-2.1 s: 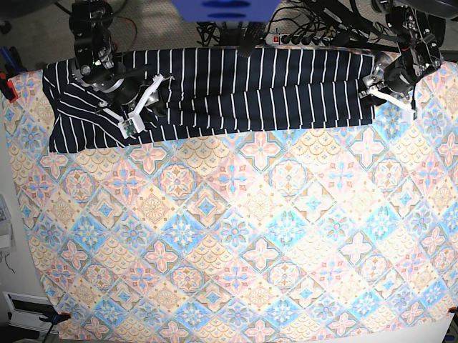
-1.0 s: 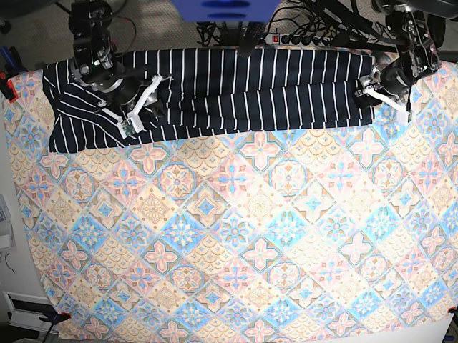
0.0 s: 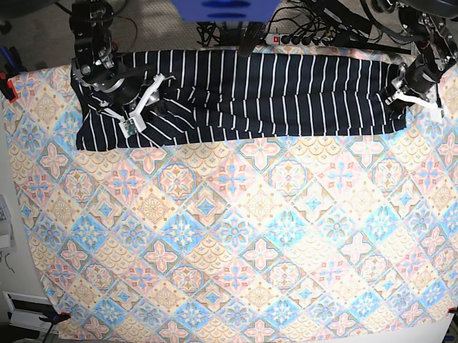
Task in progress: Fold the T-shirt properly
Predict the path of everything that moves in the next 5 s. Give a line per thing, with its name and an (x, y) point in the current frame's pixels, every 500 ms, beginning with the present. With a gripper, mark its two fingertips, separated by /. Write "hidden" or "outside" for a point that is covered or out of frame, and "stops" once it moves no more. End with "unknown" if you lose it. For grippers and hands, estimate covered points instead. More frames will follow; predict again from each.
navy white-striped T-shirt: (238, 98) (231, 99) (223, 100) (216, 100) (210, 100) (208, 100) (208, 100) (208, 100) (225, 99) (237, 99) (237, 99)
robot's left gripper: (391, 104)/(390, 105) (369, 125)/(367, 125) (303, 120)/(301, 121) (271, 115)/(269, 115) (268, 117)/(255, 117) (342, 119)/(328, 121) (340, 94)/(323, 97) (320, 95)/(306, 98) (330, 97)/(329, 97) (349, 98)/(348, 99) (349, 99)/(348, 99)
robot's right gripper: (162, 105)/(151, 109) (162, 105)/(151, 110) (161, 106)/(150, 110) (160, 111)/(148, 116) (155, 113)/(143, 117) (156, 112)/(144, 117) (155, 113)/(144, 117) (155, 113)/(144, 118) (139, 119)/(127, 123) (131, 110)/(116, 114) (145, 97)/(132, 98)

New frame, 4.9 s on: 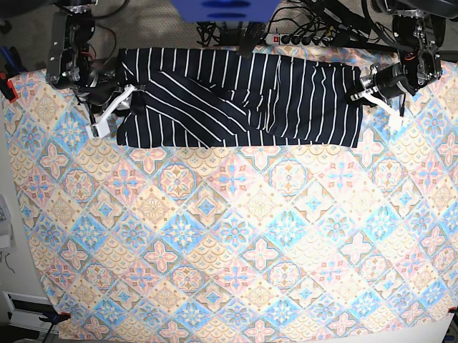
navy white-striped T-shirt: (237, 99) (237, 99) (237, 99) (229, 111) (220, 128) (228, 140) (251, 140) (257, 139) stops
robot's left gripper: (349, 98)/(348, 99) (349, 98)/(348, 99) (349, 98)/(348, 99) (349, 99)/(348, 99) (322, 103)/(321, 103) (296, 127)/(296, 127) (298, 125)/(297, 125) stops
robot's right gripper: (143, 102)/(130, 103) (150, 97)/(136, 96) (153, 100)/(139, 99) (155, 91)/(147, 90) (135, 139)/(133, 139) (157, 162)/(155, 163) (242, 147)/(240, 149) (287, 132)/(285, 134) (302, 131)/(298, 140) (249, 164)/(241, 172) (210, 159)/(204, 165)

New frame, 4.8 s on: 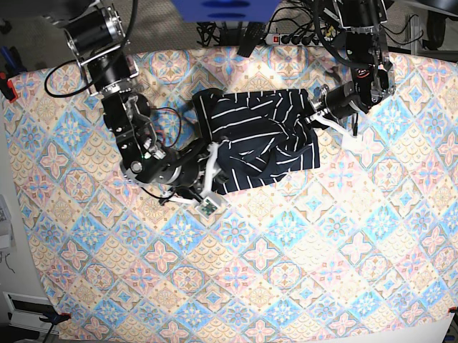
navy white-striped T-shirt: (259, 139) (261, 140) (266, 141) (270, 141) (273, 141) (275, 141) (276, 140) (276, 139) stops
robot's left gripper: (299, 122)/(298, 123) (299, 124)/(298, 125) (297, 125)/(297, 125) (312, 126)/(311, 126) (315, 130)/(309, 135) (328, 128)/(322, 137) (337, 132)/(333, 140) (355, 130)/(351, 139) (356, 127)/(351, 135) (357, 123)/(352, 131) (365, 122)/(356, 126)
robot's right gripper: (226, 169)/(218, 176) (201, 136)/(195, 143) (269, 128)/(265, 137) (238, 116)/(235, 125) (255, 142)/(250, 150) (273, 125)/(269, 134) (289, 102)/(286, 111) (293, 98)/(292, 107) (303, 104)/(299, 112) (282, 99)/(279, 107) (261, 154)/(256, 162)

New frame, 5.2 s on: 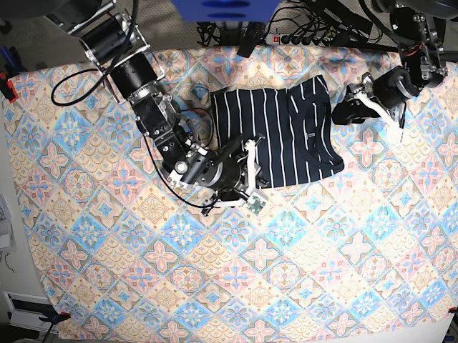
navy white-striped T-shirt: (276, 136) (276, 136) (272, 138) (269, 140) (266, 141) (266, 141) (266, 141) (239, 158) (192, 186) (164, 203) (164, 203)
robot's left gripper: (349, 117)/(337, 118) (313, 102)/(313, 102) (311, 92)/(310, 92) (320, 109)/(320, 109) (312, 165)/(311, 165) (310, 195)/(309, 195) (396, 136)/(395, 137) (407, 102)/(406, 102) (404, 106)/(404, 107) (404, 107)/(403, 107) (396, 108)/(395, 108)
robot's right gripper: (255, 172)/(249, 179) (228, 196)/(228, 196) (238, 187)/(238, 187) (219, 155)/(219, 156) (191, 136)/(191, 137) (220, 124)/(220, 124) (308, 112)/(308, 113) (297, 109)/(297, 110) (235, 165)/(235, 165) (189, 202)/(189, 202) (197, 175)/(197, 175)

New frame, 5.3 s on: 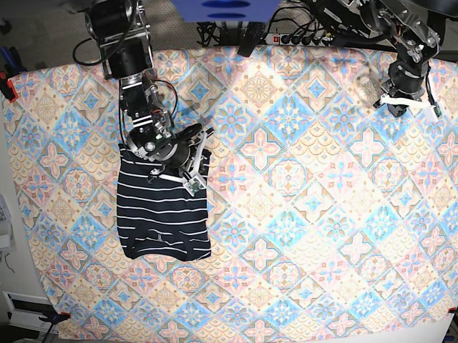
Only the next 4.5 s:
robot's left gripper: (392, 111)/(391, 111) (392, 109)/(392, 109) (389, 90)/(388, 90) (387, 41)/(386, 41) (369, 10)/(368, 10) outside (315, 6)/(315, 6) (315, 17)/(315, 17) (315, 20)/(314, 20) (317, 10)/(316, 10)
robot's right gripper: (194, 161)/(194, 161) (170, 157)/(170, 157) (174, 137)/(174, 138) (117, 69)/(117, 69) (109, 1)/(109, 1) outside outside (198, 25)/(198, 25) (200, 27)/(200, 27) (200, 27)/(200, 27)

